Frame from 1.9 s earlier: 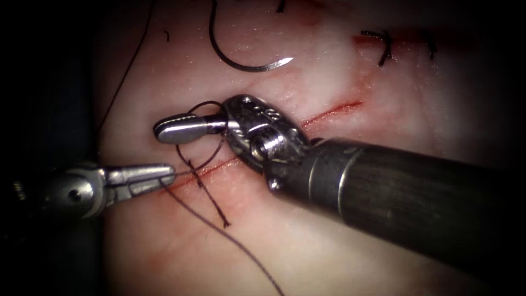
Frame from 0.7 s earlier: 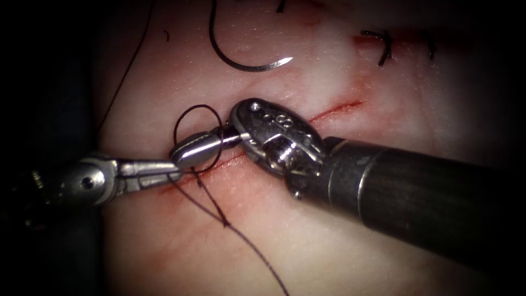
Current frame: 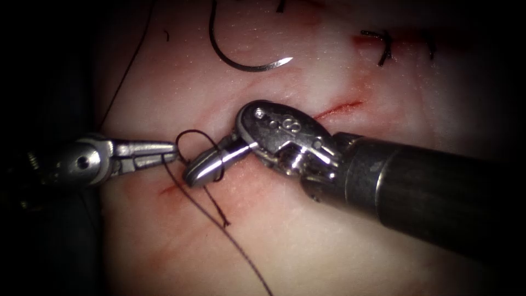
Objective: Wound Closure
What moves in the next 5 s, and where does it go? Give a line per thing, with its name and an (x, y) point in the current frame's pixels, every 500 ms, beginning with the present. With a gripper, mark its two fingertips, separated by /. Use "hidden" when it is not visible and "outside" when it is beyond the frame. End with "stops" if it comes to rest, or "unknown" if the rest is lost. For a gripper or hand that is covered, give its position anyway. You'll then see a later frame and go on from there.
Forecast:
black suture thread: (204, 189) (209, 206) (210, 202) (205, 206) (199, 206) (193, 206) (190, 206) (190, 204) (197, 202) (202, 203) (205, 203)
left gripper: (178, 148)/(178, 156) (182, 150)/(182, 157) (176, 155)/(176, 164) (173, 164)/(173, 171) (166, 165)/(166, 172) (160, 166)/(160, 174) (160, 174)/(160, 181) (174, 202)/(174, 210) (215, 256)/(214, 263) (248, 289)/(247, 294) outside
right gripper: (184, 177)/(189, 184) (183, 216)/(196, 224) (200, 210)/(249, 222) (176, 207)/(224, 220) (186, 218)/(234, 228) (199, 226)/(238, 232) (214, 219)/(222, 221) (207, 211)/(215, 213) (197, 201)/(204, 204) (187, 175)/(194, 178) (177, 153)/(184, 157)

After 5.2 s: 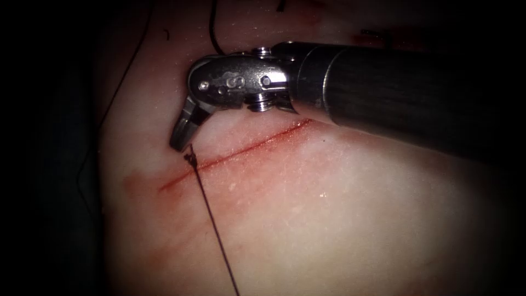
black suture thread: (204, 201) (207, 210) (209, 214) (197, 206) (171, 206) (158, 198) (138, 183) (141, 181) (189, 201) (197, 201) (204, 201)
left gripper: outside outside outside outside outside (149, 278)/(147, 283) (111, 242)/(109, 250) (103, 211)/(101, 217) (183, 205)/(180, 211) (196, 205)/(193, 211) (209, 205)/(206, 211)
right gripper: (172, 146)/(179, 151) (173, 166)/(181, 171) (173, 173)/(181, 178) (140, 147)/(175, 185) (196, 89)/(205, 110) (138, 161)/(142, 169) (88, 186)/(92, 193) (113, 200)/(117, 207) (143, 171)/(146, 179) (145, 158)/(146, 172) (147, 145)/(146, 165)

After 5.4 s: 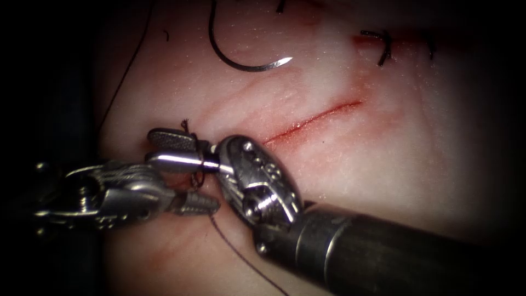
black suture thread: (210, 201) (212, 201) (213, 201) (214, 201) (214, 202) (212, 203) (200, 202) (189, 190) (171, 169) (168, 157) (166, 153)
left gripper: (219, 205)/(216, 210) (220, 206)/(217, 212) (221, 207)/(218, 213) (221, 207)/(218, 213) (220, 205)/(217, 212) (212, 201)/(210, 208) (178, 175)/(176, 181) (136, 117)/(135, 124) (103, 72)/(101, 78) (88, 40)/(86, 46) (84, 30)/(82, 36)
right gripper: (149, 135)/(146, 159) (166, 127)/(152, 155) (182, 119)/(158, 151) (188, 117)/(162, 146) (177, 123)/(163, 140) (173, 131)/(169, 139) (189, 144)/(185, 152) (191, 163)/(187, 171) (198, 175)/(195, 183) (199, 187)/(195, 196) (196, 193)/(193, 202)

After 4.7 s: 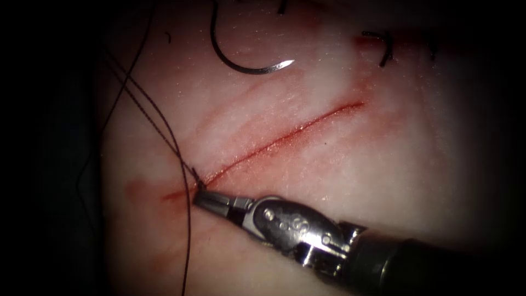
black suture thread: (168, 153) (164, 153) (166, 158) (171, 168) (164, 179) (164, 179) (164, 181) (158, 184) (151, 188) (136, 197) (261, 223)
left gripper: (84, 29)/(82, 35) (84, 30)/(82, 36) (85, 31)/(83, 37) (89, 41)/(87, 49) (85, 69)/(83, 76) (89, 72)/(87, 80) (94, 77)/(93, 85) (96, 81)/(95, 89) (97, 85)/(96, 94) (96, 115)/(94, 124) (254, 171)/(250, 182)
right gripper: (198, 192)/(195, 201) (195, 194)/(192, 202) (198, 186)/(181, 234) (218, 164)/(200, 215) (194, 145)/(175, 193) (164, 135)/(147, 181) (152, 132)/(136, 177) (142, 140)/(132, 172) (133, 151)/(129, 166) (171, 127)/(161, 160) (311, 56)/(293, 98)

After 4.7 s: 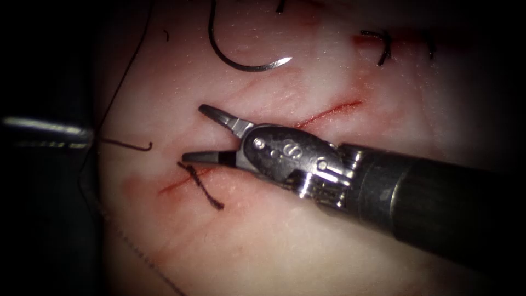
black suture thread: (128, 202) (350, 237) (398, 215) (445, 194) (445, 194) (445, 194) (445, 194) (445, 194) (445, 194) (435, 195) (420, 197)
left gripper: (95, 134)/(93, 142) (360, 196)/(355, 209) (373, 186)/(368, 216) (386, 176)/(381, 223) (321, 182)/(320, 225) (256, 187)/(259, 228) (207, 192)/(211, 229) (221, 193)/(220, 225) (234, 193)/(229, 222) (221, 202)/(218, 217) (208, 208)/(207, 213)
right gripper: (199, 108)/(182, 157) (386, 21)/(367, 59) (379, 26)/(359, 64) (372, 30)/(351, 69) (351, 42)/(332, 86) (329, 53)/(313, 103) (312, 64)/(298, 119) (311, 75)/(298, 130) (309, 85)/(298, 138) (297, 105)/(291, 155) (280, 126)/(279, 173)

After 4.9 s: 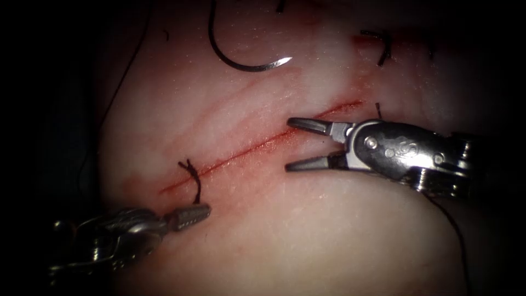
black suture thread: (427, 196) (390, 200) (381, 203) (398, 204) (401, 204) (400, 204) (399, 204) (390, 205) (370, 207) (377, 207) (385, 207)
left gripper: (210, 209)/(209, 214) (199, 207)/(198, 212) (206, 197)/(206, 211) (221, 189)/(221, 212) (223, 192)/(220, 217) (220, 197)/(216, 218) (213, 203)/(211, 215) (207, 205)/(206, 212) (202, 199)/(202, 211) (214, 193)/(211, 212) (223, 189)/(218, 214)
right gripper: (288, 122)/(285, 168) (248, 144)/(252, 194) (239, 153)/(246, 206) (259, 148)/(265, 200) (262, 148)/(268, 199) (261, 148)/(267, 200) (260, 149)/(266, 200) (252, 151)/(259, 202) (235, 157)/(243, 206) (240, 156)/(248, 206) (247, 154)/(253, 205)

